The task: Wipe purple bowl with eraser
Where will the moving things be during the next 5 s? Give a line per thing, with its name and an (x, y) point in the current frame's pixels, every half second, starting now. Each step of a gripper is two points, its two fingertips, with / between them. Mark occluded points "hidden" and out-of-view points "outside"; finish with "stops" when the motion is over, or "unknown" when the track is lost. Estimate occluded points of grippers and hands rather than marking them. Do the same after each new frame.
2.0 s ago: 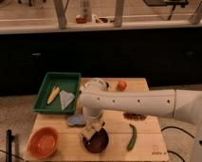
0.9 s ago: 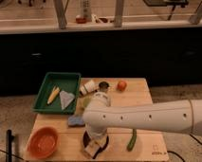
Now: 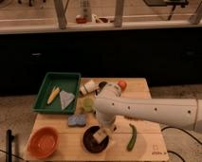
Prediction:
wooden block eraser: (102, 134) (94, 132) (86, 138) (90, 147) (98, 146) (101, 137) (96, 132) (95, 135) (95, 140) (96, 144) (99, 141)
robot's right gripper: (104, 131)/(103, 130) (95, 127)/(94, 126) (86, 131)/(85, 131) (91, 141)/(90, 140) (101, 141)/(100, 140) (103, 132)/(102, 131) (97, 128)/(96, 127) (90, 128)/(89, 127) (87, 134)/(86, 133) (95, 140)/(94, 139) (101, 137)/(99, 136)

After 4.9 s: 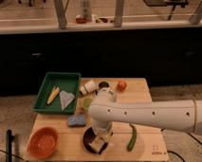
wooden block eraser: (99, 143) (100, 134) (91, 132) (90, 137) (92, 140) (96, 138) stops
robot's right gripper: (100, 138)/(99, 137) (101, 130)/(100, 129) (91, 128)/(90, 128) (87, 133)/(85, 133) (94, 135)/(93, 134) (96, 133)/(95, 132) stops

